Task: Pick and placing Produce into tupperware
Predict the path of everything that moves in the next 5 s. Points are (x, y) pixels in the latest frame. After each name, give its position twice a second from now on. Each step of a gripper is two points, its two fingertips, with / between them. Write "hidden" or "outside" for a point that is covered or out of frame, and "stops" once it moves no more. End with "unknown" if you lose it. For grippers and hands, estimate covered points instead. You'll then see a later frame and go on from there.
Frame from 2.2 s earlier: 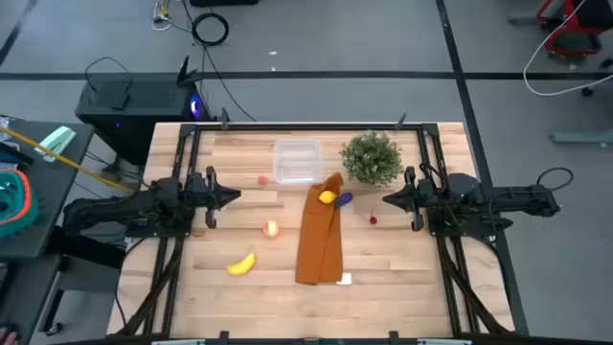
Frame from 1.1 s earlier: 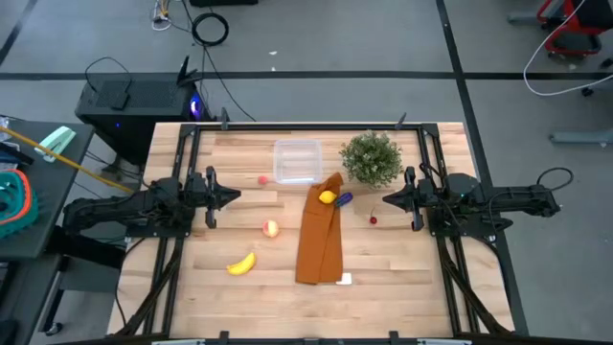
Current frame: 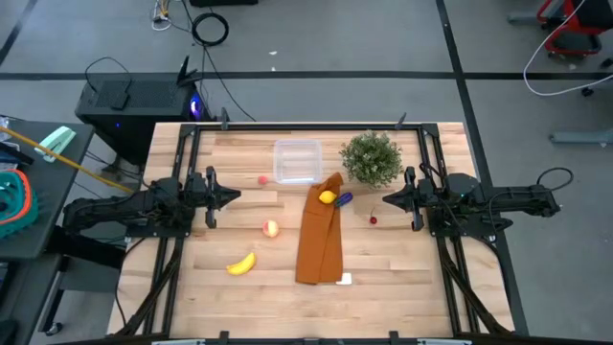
robot's left gripper: (241, 192)/(241, 194) (241, 192)/(241, 194) (241, 192)/(241, 194) (241, 192)/(241, 194) (241, 192)/(241, 194) (241, 192)/(241, 194) (237, 185)/(237, 187) (212, 152)/(212, 152) (211, 151)/(211, 152) (196, 141)/(195, 143) (229, 139)/(230, 146)
robot's right gripper: (383, 199)/(383, 198) (383, 199)/(382, 199) (383, 199)/(383, 198) (383, 199)/(383, 198) (383, 199)/(383, 198) (383, 198)/(382, 198) (386, 186)/(386, 185) (399, 158)/(399, 158) (393, 159)/(393, 159) (403, 147)/(402, 147) (387, 145)/(385, 141)

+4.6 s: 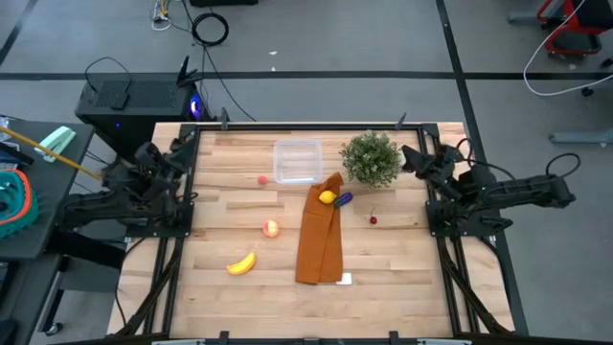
robot's left gripper: (197, 138)/(196, 140) (236, 144)/(237, 152) (241, 170)/(243, 181) (237, 193)/(239, 204) (234, 208)/(236, 218) (233, 232)/(239, 241) (249, 267)/(254, 276) (250, 267)/(253, 273) (246, 268)/(249, 274) (241, 260)/(251, 273) (237, 261)/(249, 279)
robot's right gripper: (404, 145)/(403, 145) (383, 151)/(383, 147) (383, 189)/(383, 185) (382, 218)/(381, 213) (377, 223)/(378, 217) (378, 218)/(379, 213) (379, 218)/(379, 212) (378, 216)/(378, 210) stops

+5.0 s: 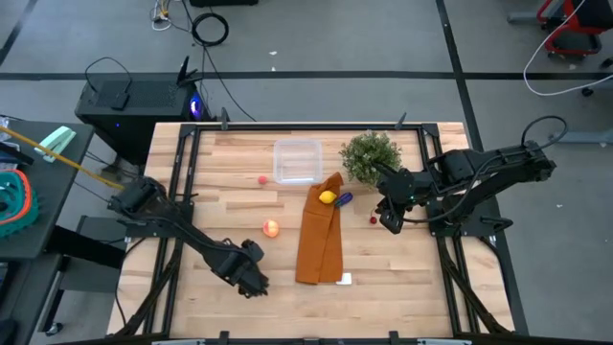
yellow banana: hidden hidden hidden hidden hidden hidden hidden hidden hidden (308, 200) (309, 171)
robot's left gripper: (237, 261)/(249, 279) (241, 265)/(252, 283) (241, 265)/(253, 284) (243, 267)/(252, 283) (244, 269)/(251, 280) (246, 269)/(251, 278) (253, 274)/(258, 284) (258, 260)/(262, 270) (277, 241)/(282, 250) (306, 201)/(311, 209) (312, 166)/(317, 173)

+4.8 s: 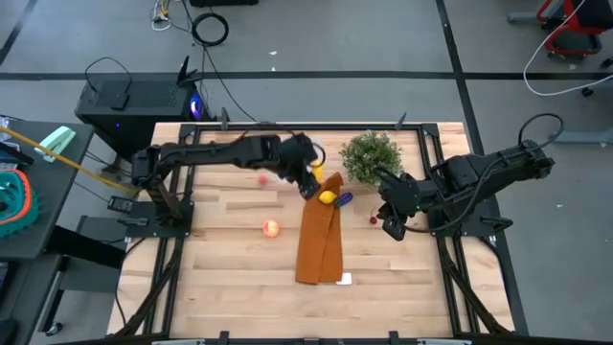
yellow banana: (313, 175) (304, 164) (294, 153) (295, 162) (297, 166) (298, 164) (301, 163) (306, 166) stops
robot's left gripper: (311, 176)/(316, 183) (306, 158)/(311, 164) (290, 153)/(294, 159) (293, 167)/(297, 174) (294, 164)/(298, 172) (300, 158)/(303, 166) (299, 165)/(302, 173) (304, 164)/(308, 172) (304, 165)/(309, 172) (302, 170)/(307, 177) (306, 169)/(312, 176)

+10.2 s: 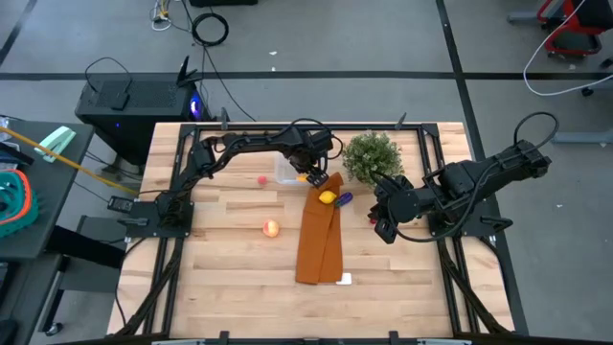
robot's left gripper: (305, 171)/(314, 179) (304, 172)/(312, 180) (309, 161)/(317, 169) (303, 155)/(310, 165) (294, 161)/(300, 172) (290, 169)/(298, 180) (281, 199)/(288, 211) (263, 218)/(271, 230) (257, 217)/(269, 223) (255, 223)/(273, 230) (261, 219)/(282, 226)

